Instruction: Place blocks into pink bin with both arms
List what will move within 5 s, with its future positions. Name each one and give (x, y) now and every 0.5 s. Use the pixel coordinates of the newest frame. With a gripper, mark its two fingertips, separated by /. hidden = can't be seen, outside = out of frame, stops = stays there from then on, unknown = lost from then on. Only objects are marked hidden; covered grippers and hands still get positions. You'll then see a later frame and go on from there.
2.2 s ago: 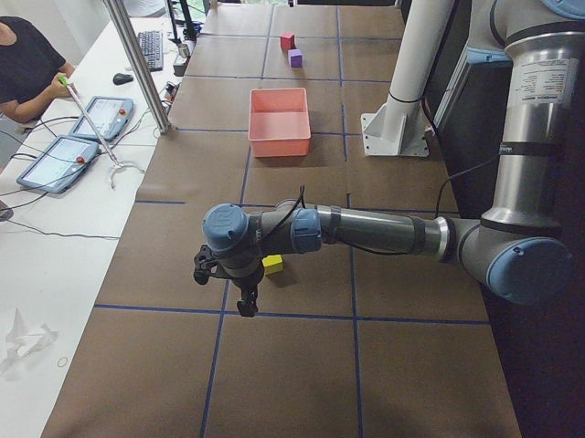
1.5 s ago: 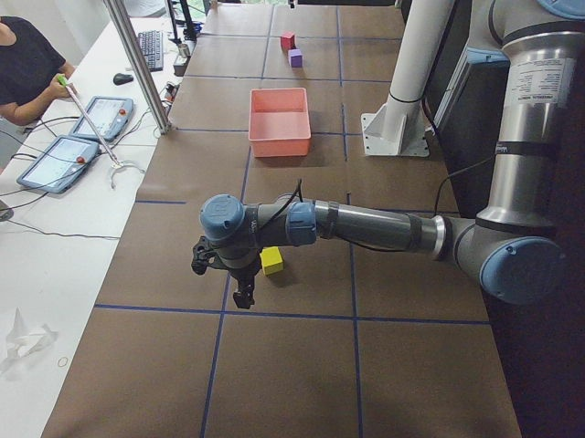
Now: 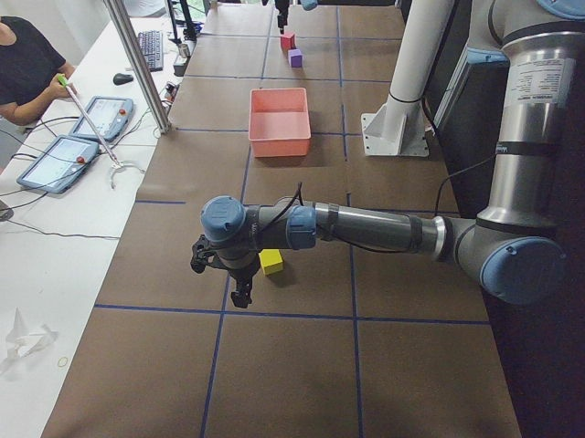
red block: (288, 41) (288, 41) (286, 40) (284, 37) (285, 55) (286, 72) (285, 89) (280, 104) (275, 120) stops
yellow block: (271, 261) (271, 261) (271, 261) (271, 261) (271, 261) (271, 261) (271, 261) (271, 261) (271, 261) (271, 261) (262, 237)
robot's left gripper: (249, 301)/(257, 269) (249, 300)/(257, 268) (248, 300)/(257, 268) (248, 299)/(257, 267) (247, 295)/(256, 263) (243, 284)/(257, 255) (258, 267)/(267, 240) (271, 263)/(271, 238) (272, 270)/(270, 245) (273, 271)/(271, 248) (267, 257)/(267, 243)
robot's right gripper: (283, 35)/(287, 27) (286, 41)/(289, 33) (288, 43)/(291, 35) (286, 41)/(288, 36) (280, 40)/(282, 35) (284, 70)/(287, 67) (288, 94)/(292, 91) (285, 105)/(291, 98) (280, 99)/(286, 93) (274, 81)/(281, 76) (270, 67)/(278, 61)

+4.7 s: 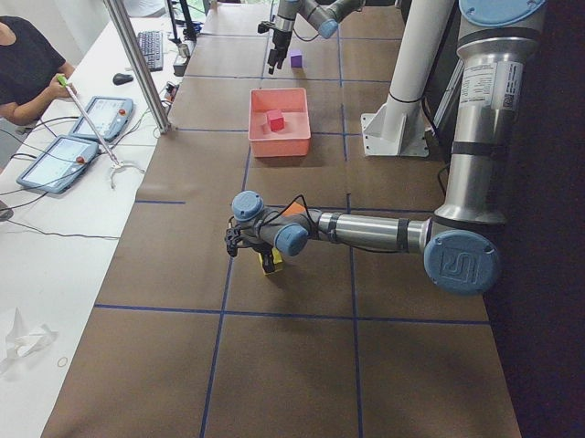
purple block: (295, 58) (295, 58) (295, 58) (295, 58) (295, 58) (295, 58) (295, 58) (295, 58) (289, 55) (283, 60) (287, 79)
yellow block: (271, 261) (257, 225) (252, 190) (264, 154) (277, 119) (278, 125) stops
robot's left gripper: (273, 270)/(271, 249) (262, 244)/(262, 232) (248, 185)/(248, 172) (263, 133)/(261, 122) (280, 123)/(279, 110) (284, 126)/(283, 106) (284, 125)/(284, 105) (281, 125)/(280, 104) (286, 152)/(286, 131) (288, 184)/(289, 163) (290, 197)/(291, 176)
robot's right gripper: (272, 76)/(280, 71) (271, 61)/(278, 56) (278, 50)/(283, 43) (292, 47)/(292, 37) (296, 49)/(294, 40) (298, 55)/(295, 46) (299, 59)/(296, 50) (298, 61)/(296, 54) (294, 58)/(292, 52) (281, 60)/(281, 54) (285, 79)/(287, 73)

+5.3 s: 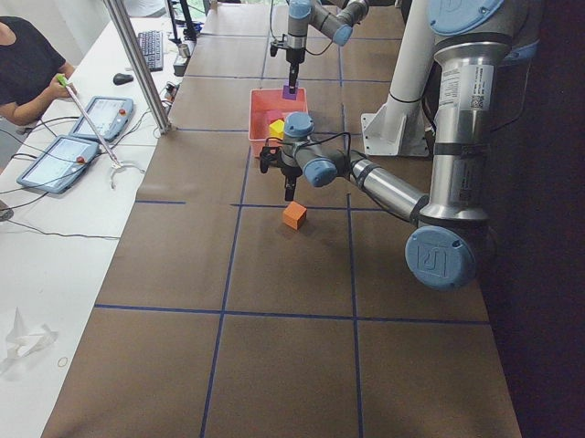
purple block: (290, 92) (288, 114) (288, 114) (288, 114) hidden hidden hidden hidden hidden hidden (288, 114)
orange block: (294, 215) (294, 215) (294, 215) (294, 208) (295, 184) (295, 161) (295, 145) hidden hidden hidden hidden
robot's left gripper: (289, 200)/(291, 179) (286, 216)/(296, 198) (285, 219)/(297, 202) (290, 219)/(303, 203) (291, 221)/(303, 206) (290, 196)/(297, 186) (283, 136)/(286, 124) (285, 120)/(287, 108) (283, 122)/(287, 102) (271, 142)/(276, 121) (257, 198)/(270, 179)
robot's right gripper: (292, 94)/(294, 87) (293, 102)/(295, 91) (288, 98)/(291, 88) (282, 89)/(286, 80) (276, 62)/(280, 55) (280, 46)/(284, 39) (282, 38)/(286, 32) (282, 38)/(286, 32) (282, 39)/(285, 32) (279, 30)/(283, 23) (285, 15)/(287, 7)

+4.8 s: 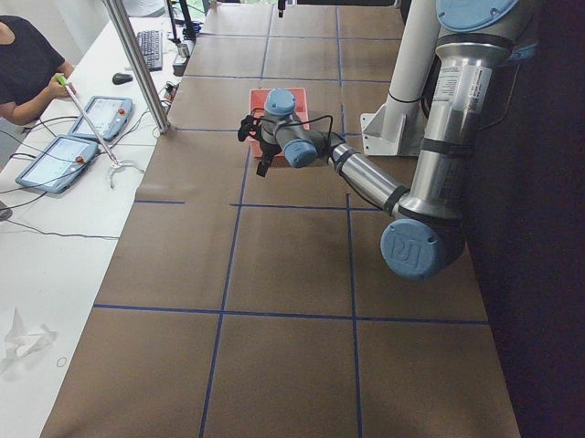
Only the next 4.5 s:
robot's left gripper: (263, 176)/(272, 156) (242, 241)/(260, 223) (242, 274)/(259, 249) (254, 300)/(270, 271) (261, 313)/(273, 282) (260, 312)/(272, 281) (259, 311)/(271, 280) (260, 312)/(272, 281) (258, 311)/(270, 280) (271, 316)/(279, 283)
robot's right gripper: (282, 19)/(285, 12) (290, 8)/(290, 1) (295, 3)/outside (298, 3)/outside stops

